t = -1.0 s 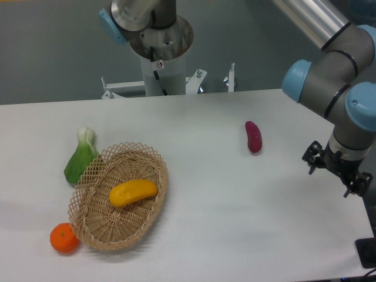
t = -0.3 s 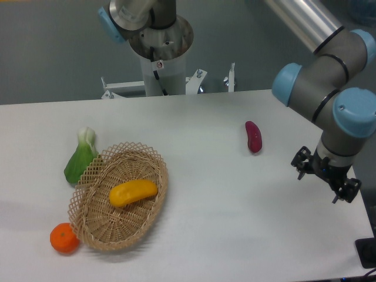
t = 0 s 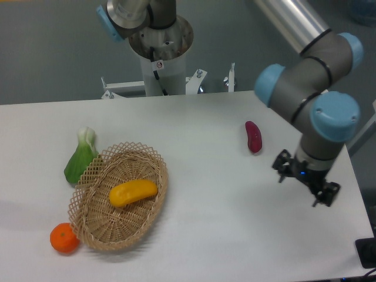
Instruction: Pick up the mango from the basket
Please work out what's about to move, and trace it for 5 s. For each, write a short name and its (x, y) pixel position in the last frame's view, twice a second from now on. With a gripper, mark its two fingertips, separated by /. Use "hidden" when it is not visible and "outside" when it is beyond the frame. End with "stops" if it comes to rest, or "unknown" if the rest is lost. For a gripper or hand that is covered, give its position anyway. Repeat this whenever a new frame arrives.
yellow mango: (133, 193) (133, 193) (133, 193) (133, 193) (133, 193) (133, 193) (151, 194) (169, 195) (199, 195) (268, 193) (312, 188)
gripper: (316, 203)/(284, 181) (238, 199)/(212, 176) (175, 211)/(153, 186) (142, 209)/(126, 183) (131, 208)/(116, 182) (128, 209)/(116, 189) (126, 206)/(116, 191) (138, 210)/(126, 194) (197, 212)/(180, 198) (275, 206)/(254, 193) (323, 198)/(301, 186)

